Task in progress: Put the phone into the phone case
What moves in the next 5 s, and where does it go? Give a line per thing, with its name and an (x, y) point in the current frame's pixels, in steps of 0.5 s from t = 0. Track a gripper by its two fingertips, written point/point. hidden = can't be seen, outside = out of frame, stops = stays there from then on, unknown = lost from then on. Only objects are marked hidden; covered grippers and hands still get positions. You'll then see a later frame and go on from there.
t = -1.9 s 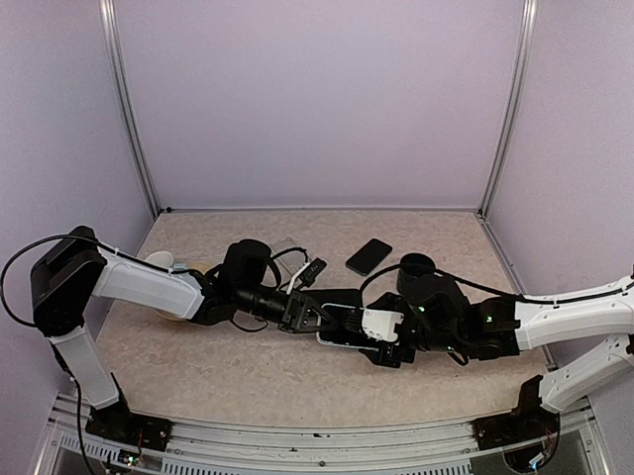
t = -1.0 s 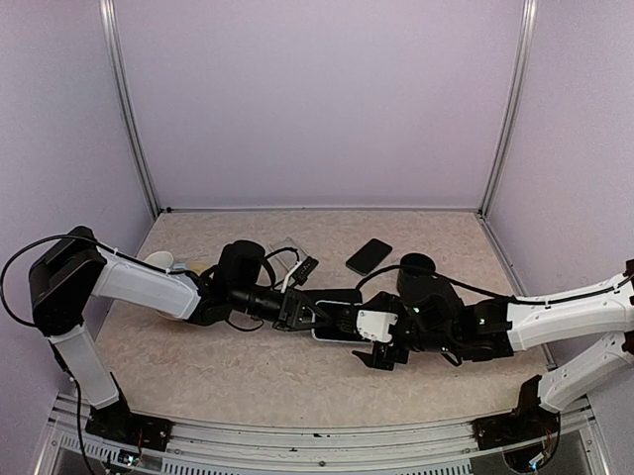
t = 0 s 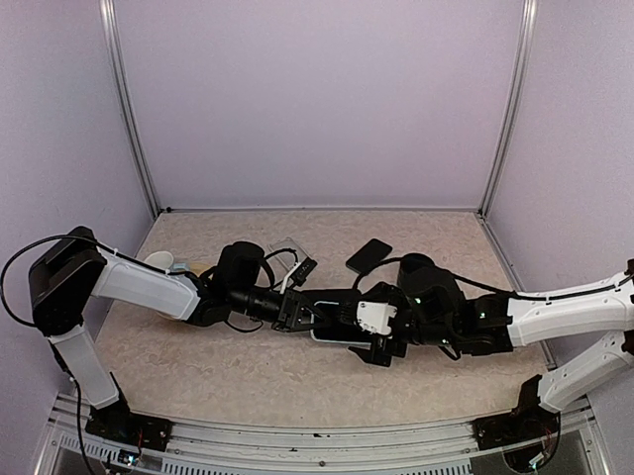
phone in light blue case: (345, 324) (344, 324) (344, 324) (344, 326) (342, 332) (338, 337) (335, 342) stops
robot's left gripper: (329, 324)/(330, 323) (329, 324)/(330, 323) (328, 325)/(329, 324) (322, 313)/(331, 308) (278, 297)/(292, 286) (269, 293)/(283, 281) (268, 292)/(282, 279) (268, 292)/(282, 279) (267, 291)/(282, 278) (268, 288)/(283, 274) (274, 270)/(290, 258)
robot's right gripper: (351, 348)/(361, 299) (345, 349)/(353, 302) (346, 345)/(352, 307) (350, 341)/(357, 304) (344, 348)/(348, 314) (331, 350)/(332, 319) (335, 357)/(335, 327) (333, 357)/(334, 325) (332, 355)/(333, 319) (326, 314)/(338, 275) (342, 273)/(368, 243)

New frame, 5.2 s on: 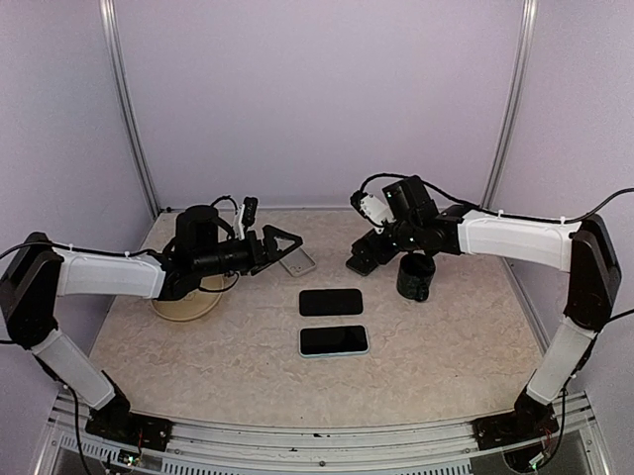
robot's left gripper: (281, 253)/(300, 241) (291, 247)/(317, 232) (268, 253)/(296, 241) (264, 260)/(288, 252) (270, 259)/(289, 254) (276, 261)/(283, 259) (281, 260)/(282, 260) (286, 252)/(286, 252) (282, 242)/(283, 243) (297, 251)/(308, 255) (305, 263)/(315, 266)
robot's right gripper: (353, 253)/(383, 229) (366, 223)/(397, 209) (367, 234)/(398, 221) (366, 230)/(398, 217) (366, 232)/(396, 219) (366, 230)/(397, 217) (368, 229)/(399, 216) (368, 232)/(400, 219) stops

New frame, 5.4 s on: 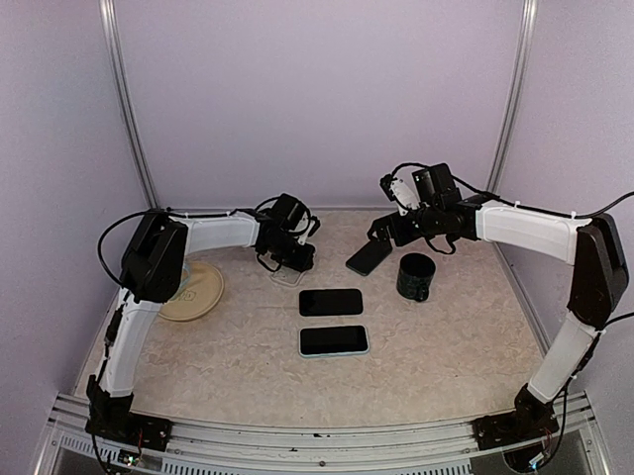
robot's left gripper: (306, 265)/(311, 267) (307, 268)/(308, 268) (302, 275)/(303, 276) (290, 279)/(294, 283) (284, 258)/(304, 276) (322, 244)/(348, 262) (318, 247)/(349, 254) (324, 261)/(353, 256) (337, 268)/(363, 257) (343, 266)/(368, 254) (340, 262)/(365, 249)
robot's right gripper: (369, 235)/(400, 223) (369, 235)/(400, 223) (369, 235)/(400, 223) (368, 239)/(398, 226) (365, 230)/(396, 218) (382, 213)/(413, 202) (407, 226)/(435, 213) (401, 239)/(426, 223) (397, 240)/(420, 223) (389, 245)/(409, 227) (378, 250)/(396, 229)

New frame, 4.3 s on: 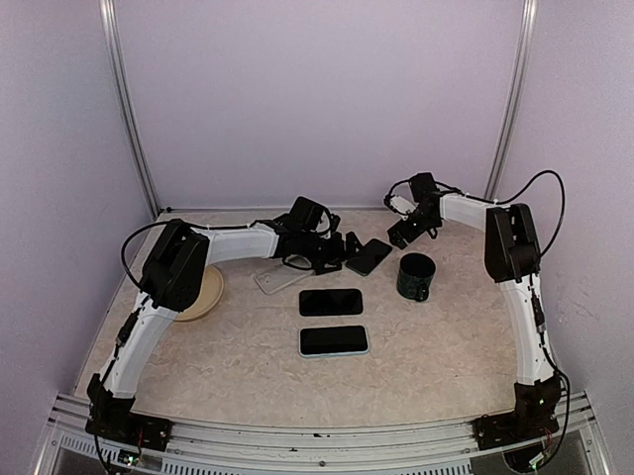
teal phone with black screen: (369, 256) (362, 260) (358, 262) (355, 264) (355, 264) (355, 264) (355, 263) (355, 263) (354, 262) (351, 261) (343, 264)
robot's left gripper: (342, 268)/(367, 256) (343, 264)/(368, 251) (322, 256)/(350, 252) (327, 243)/(353, 255) (333, 252)/(358, 270) (332, 262)/(355, 280) (333, 262)/(353, 278) (334, 264)/(351, 280) (336, 266)/(351, 282) (330, 262)/(348, 276) (322, 264)/(341, 278)
robot's right gripper: (393, 243)/(414, 225) (383, 248)/(401, 228) (376, 252)/(394, 232) (378, 241)/(399, 223) (384, 219)/(409, 203) (379, 219)/(405, 201) (379, 215)/(406, 196) (379, 220)/(406, 201) (379, 217)/(407, 198) (379, 219)/(406, 201) (375, 220)/(402, 204)

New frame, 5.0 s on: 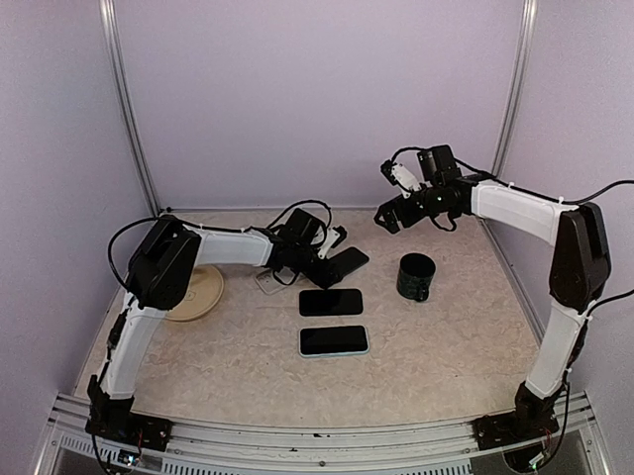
teal phone with black screen: (343, 264) (341, 257) (344, 266) (356, 281) (356, 288) (356, 291) (357, 293) (359, 296) (363, 302) (367, 309) (368, 310)
robot's left gripper: (322, 264)/(341, 278) (325, 249)/(344, 264) (323, 255)/(343, 268) (335, 275)/(354, 289) (331, 291)/(350, 305) (332, 290)/(350, 306) (332, 290)/(349, 307) (335, 295)/(352, 313) (340, 300)/(356, 320) (342, 306)/(361, 334) (342, 306)/(359, 334)
robot's right gripper: (375, 220)/(402, 204) (369, 225)/(396, 211) (368, 226)/(394, 213) (369, 237)/(395, 224) stops

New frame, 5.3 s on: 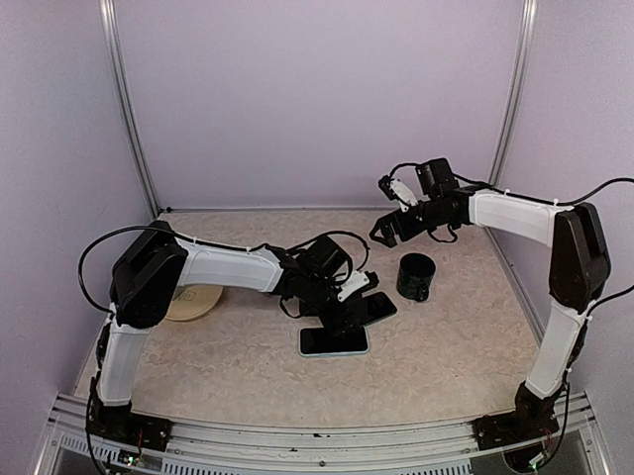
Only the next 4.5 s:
teal phone with black screen: (369, 310) (369, 310) (369, 310) (366, 309) (360, 308) (350, 302) (342, 293) (341, 287) (350, 288) (366, 300)
robot's left gripper: (344, 308)/(358, 331) (344, 307)/(358, 333) (344, 306)/(358, 333) (345, 307)/(357, 330) (343, 306)/(356, 329) (336, 288)/(351, 312) (338, 276)/(354, 300) (337, 270)/(354, 293) (350, 266)/(355, 273) (347, 267)/(353, 275)
robot's right gripper: (371, 236)/(396, 223) (371, 241)/(397, 228) (372, 240)/(398, 227) (374, 246)/(400, 233) (378, 249)/(404, 239) (378, 242)/(403, 233) (375, 244)/(399, 236) (373, 246)/(397, 237) (374, 246)/(398, 237) (372, 251)/(394, 243)

